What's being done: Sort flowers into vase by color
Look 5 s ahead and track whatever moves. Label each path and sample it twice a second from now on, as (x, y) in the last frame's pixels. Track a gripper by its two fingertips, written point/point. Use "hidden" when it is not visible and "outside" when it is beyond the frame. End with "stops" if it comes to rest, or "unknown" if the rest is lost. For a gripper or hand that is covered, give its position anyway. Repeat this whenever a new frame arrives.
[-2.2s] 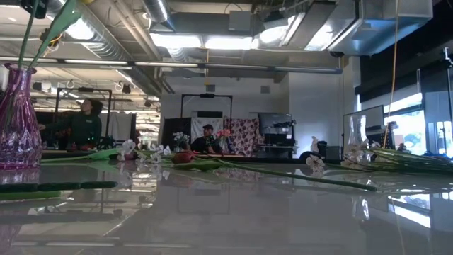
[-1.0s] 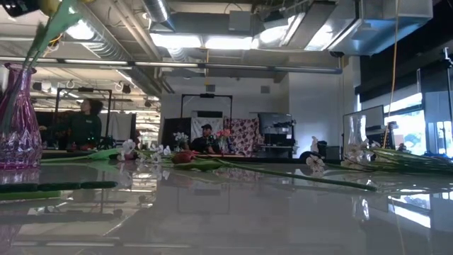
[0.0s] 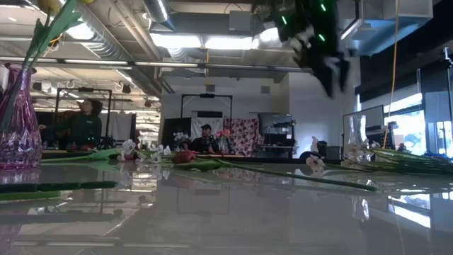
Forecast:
yellow tulip: (400, 160) (400, 160) (387, 146) (354, 111) (322, 76) hidden hidden hidden hidden hidden hidden
robot's right gripper: (331, 98)/(342, 92) (399, 151)/(410, 143) (422, 175)/(432, 169) (407, 169)/(408, 169) (332, 88)/(332, 88) outside outside outside outside outside outside

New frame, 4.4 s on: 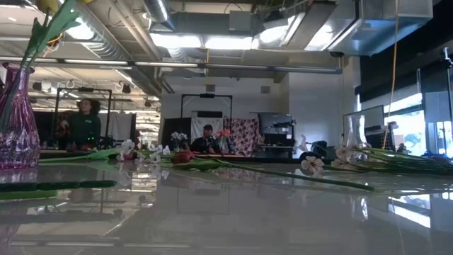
yellow tulip: hidden hidden (38, 10) (35, 17) (33, 24) (29, 32) (24, 41) (25, 49) (26, 57) stops
robot's right gripper: outside outside outside outside outside outside outside outside outside/(233, 7) (222, 17)/(232, 34) (215, 20)/(225, 39)

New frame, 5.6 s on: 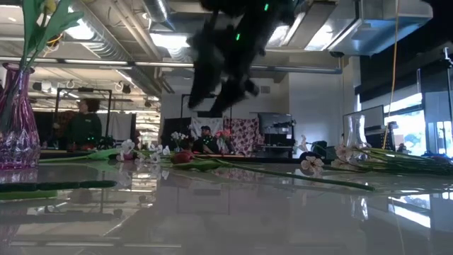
red tulip: (249, 169) (248, 169) (257, 80) (304, 44) (328, 61) (299, 66) (309, 110) (319, 154) (319, 165) (319, 169) (319, 169)
white flower bunch: (381, 161) (381, 161) (381, 161) (381, 161) (381, 161) (381, 161) (381, 161) (381, 161) (381, 161) (380, 160) (343, 121)
robot's right gripper: (191, 105)/(211, 114) (197, 166)/(207, 166) (210, 80)/(210, 80) (287, 30)/(287, 30) (315, 41)/(316, 41) (286, 47)/(286, 47) (268, 82)/(268, 82) (269, 154)/(273, 156) (344, 126)/(363, 129) (387, 176)/(408, 173) (350, 148)/(351, 148)

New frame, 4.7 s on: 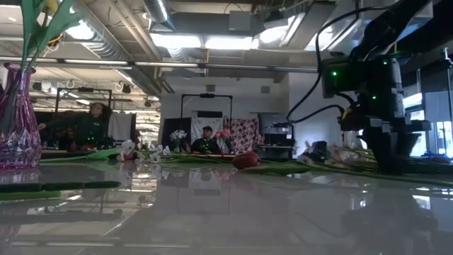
white flower bunch: (379, 160) (319, 94) (333, 51) (342, 62) (345, 83) (343, 93) (342, 100) stops
robot's right gripper: (383, 173)/(395, 172) (313, 100)/(314, 100) (327, 52)/(328, 52) (336, 61)/(337, 61) (335, 78)/(342, 77) (337, 83)/(349, 82) (339, 75)/(353, 77) (349, 77)/(362, 79) (320, 23)/(325, 35) outside outside/(196, 12)

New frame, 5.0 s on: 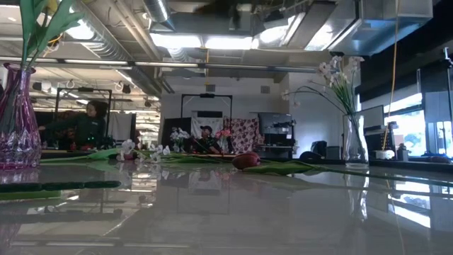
white flower bunch: (177, 155) (177, 155) (177, 155) (201, 155) (225, 155) (252, 157) (253, 157) (239, 154) (239, 71) (286, 22) (342, 33)
robot's right gripper: outside/(196, 12) (194, 124)/(203, 126) (247, 159)/(252, 159) (259, 171)/(259, 171) (323, 147)/(323, 147) (370, 148)/(369, 148) (275, 151)/(273, 150) (270, 170)/(269, 168) (226, 83)/(226, 83) (291, 10)/(292, 11) (337, 30)/(338, 30)

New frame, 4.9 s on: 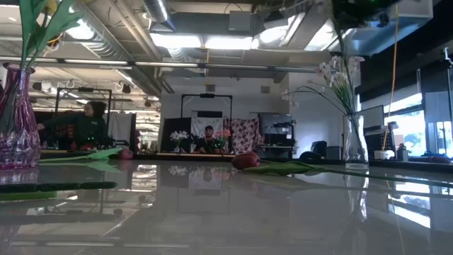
white flower bunch: (340, 30) (347, 47) (348, 59) (348, 71) (349, 84) (345, 94) stops
robot's right gripper: (334, 29)/(335, 30) (338, 41)/(338, 41) (339, 52)/(339, 52) (338, 63)/(340, 62) (336, 68)/(347, 68) (347, 72)/(361, 71) (339, 14)/(349, 24) outside outside outside outside

